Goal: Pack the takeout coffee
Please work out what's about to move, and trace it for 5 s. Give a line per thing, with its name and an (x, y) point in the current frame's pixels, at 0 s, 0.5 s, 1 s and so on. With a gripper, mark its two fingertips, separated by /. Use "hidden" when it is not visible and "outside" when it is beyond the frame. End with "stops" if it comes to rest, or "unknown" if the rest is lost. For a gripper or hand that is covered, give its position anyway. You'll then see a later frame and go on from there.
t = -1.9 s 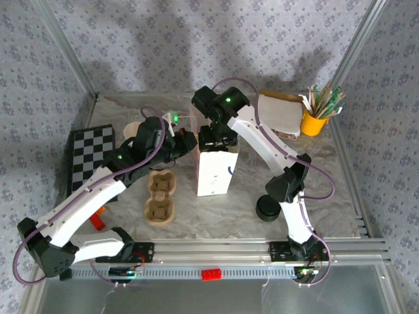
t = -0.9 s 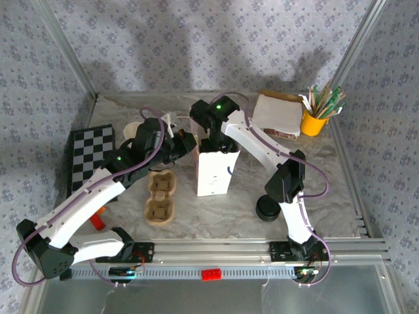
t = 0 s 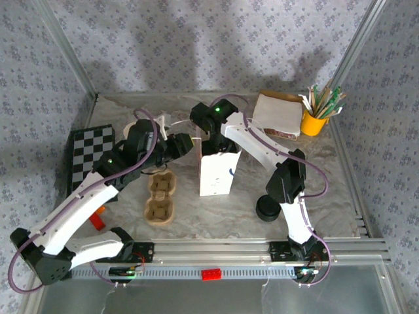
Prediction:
robot's left gripper: (185, 144)/(191, 141) (190, 144)/(192, 143) (191, 143)/(191, 143) (191, 144)/(191, 143) (190, 146)/(190, 146) (189, 146)/(190, 146) (190, 147)/(190, 147) (192, 149)/(193, 149) (190, 149)/(191, 149) (184, 159)/(185, 158) (186, 160)/(187, 159)

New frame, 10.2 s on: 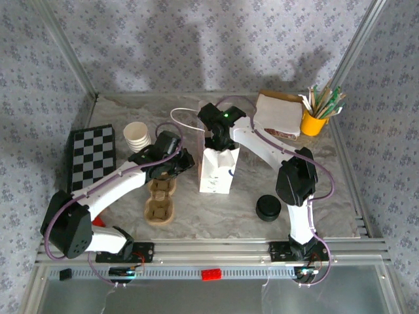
robot's left gripper: (191, 163)/(192, 162) (190, 163)/(192, 163) (190, 164)/(192, 163) (190, 164)/(192, 163) (190, 164)/(191, 163) (181, 160)/(184, 158) (172, 158)/(178, 155) (185, 145)/(195, 140) stops
robot's right gripper: (207, 159)/(223, 158) (206, 158)/(224, 157) (205, 157)/(226, 156) (205, 158)/(229, 156) (206, 158)/(230, 156) (206, 158)/(230, 156) (206, 157)/(230, 155) (206, 157)/(230, 154) stops

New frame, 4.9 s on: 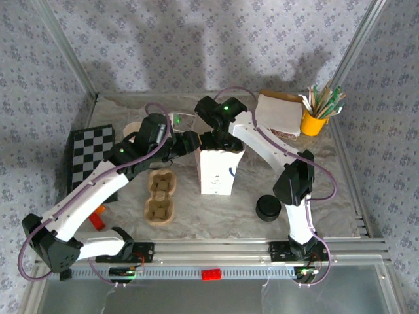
robot's left gripper: (186, 144)/(197, 140) (186, 144)/(197, 139) (187, 143)/(198, 139) (187, 142)/(198, 138) (186, 142)/(197, 138) (186, 142)/(197, 138) (184, 140)/(196, 135) (171, 127)/(185, 125) (162, 113)/(178, 112) (163, 110)/(179, 109) (161, 110)/(176, 109)
robot's right gripper: (206, 154)/(231, 151) (205, 152)/(231, 150) (206, 152)/(232, 149) (207, 150)/(233, 147) (208, 145)/(232, 143) (210, 139)/(231, 138) (216, 127)/(235, 127) (269, 107)/(289, 113) (318, 104)/(332, 112) (326, 106)/(337, 112) (314, 111)/(325, 116)

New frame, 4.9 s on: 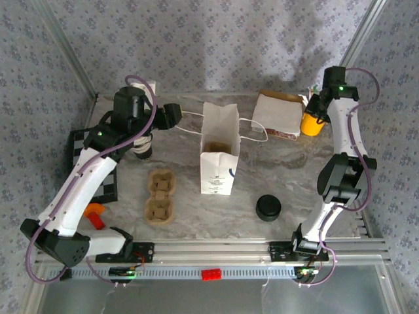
brown wrapped straw: (312, 105) (312, 105) (312, 105) (309, 105) (307, 106) (298, 103) (278, 99) (257, 99) (234, 106) (222, 119) (217, 135)
robot's left gripper: (161, 110)/(177, 109) (159, 111)/(174, 109) (158, 110)/(174, 107) (159, 110)/(175, 108) (161, 111)/(176, 108) (159, 113)/(173, 111) (158, 121)/(172, 119) (156, 121)/(170, 118) (155, 119)/(169, 116) (156, 119)/(170, 116) (161, 110)/(175, 107)
robot's right gripper: (312, 111)/(323, 116) (317, 112)/(325, 116) (321, 110)/(325, 112) (322, 110)/(323, 110) (317, 105)/(317, 105) (315, 97)/(316, 97) (288, 94)/(288, 94) (253, 74)/(253, 74) (231, 82)/(231, 82) (222, 93)/(234, 90) (285, 103)/(301, 111)

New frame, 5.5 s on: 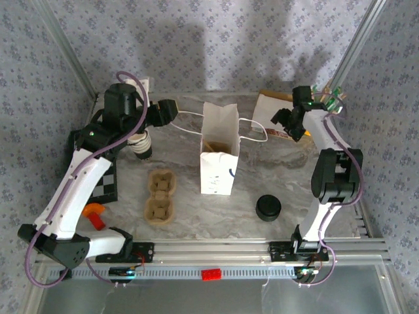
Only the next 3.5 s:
white napkin: (278, 114) (278, 114) (278, 114) (282, 108) (292, 93) (295, 105) (293, 110) (285, 116)
robot's left gripper: (157, 106)/(173, 104) (155, 106)/(172, 105) (155, 107)/(171, 105) (153, 105)/(170, 104) (178, 107)/(197, 116) (249, 119)/(263, 140) (275, 124)/(280, 132) (273, 118)/(273, 119)
robot's right gripper: (276, 123)/(290, 135) (275, 120)/(285, 131) (281, 123)/(282, 124) (288, 103)/(288, 103) (300, 84)/(300, 84) (301, 99)/(301, 99) (294, 102)/(294, 102) (290, 93)/(300, 97)

